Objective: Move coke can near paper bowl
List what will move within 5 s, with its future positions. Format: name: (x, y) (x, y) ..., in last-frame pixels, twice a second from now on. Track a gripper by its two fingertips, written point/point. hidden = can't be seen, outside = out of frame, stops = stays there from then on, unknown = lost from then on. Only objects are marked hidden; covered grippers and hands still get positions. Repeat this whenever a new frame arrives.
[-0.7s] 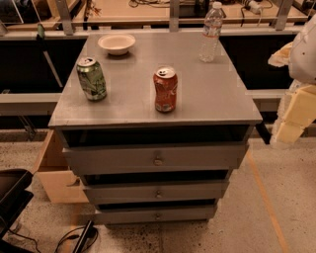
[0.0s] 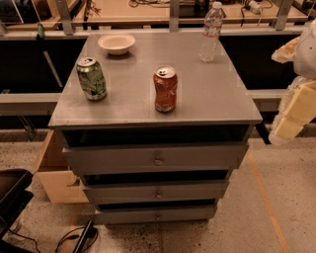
robot gripper with cream fingers: (275, 140)/(274, 57) (255, 132)/(267, 58) (236, 125)/(260, 58) (216, 112)/(251, 52) (203, 102)/(239, 43) (189, 96)/(223, 44) (172, 96)/(206, 54) (163, 95)/(192, 62) (157, 88)/(175, 70) (156, 86)/(171, 71) (155, 85)/(169, 71)

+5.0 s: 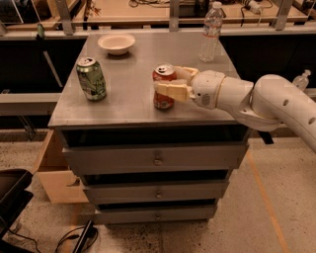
red coke can: (164, 86) (161, 76) (159, 44) (154, 15) (140, 11) (142, 19) (148, 21) (152, 24) (153, 31) (154, 35) (153, 36)
robot gripper with cream fingers: (155, 85)/(169, 71) (152, 75)/(167, 60) (149, 42)/(165, 28) (142, 9)/(159, 0) (128, 2)/(144, 0) (132, 12)/(146, 2) (139, 15)/(152, 6) (143, 19)/(156, 11) (144, 27)/(157, 18) (144, 32)/(158, 23) (143, 33)/(157, 23)

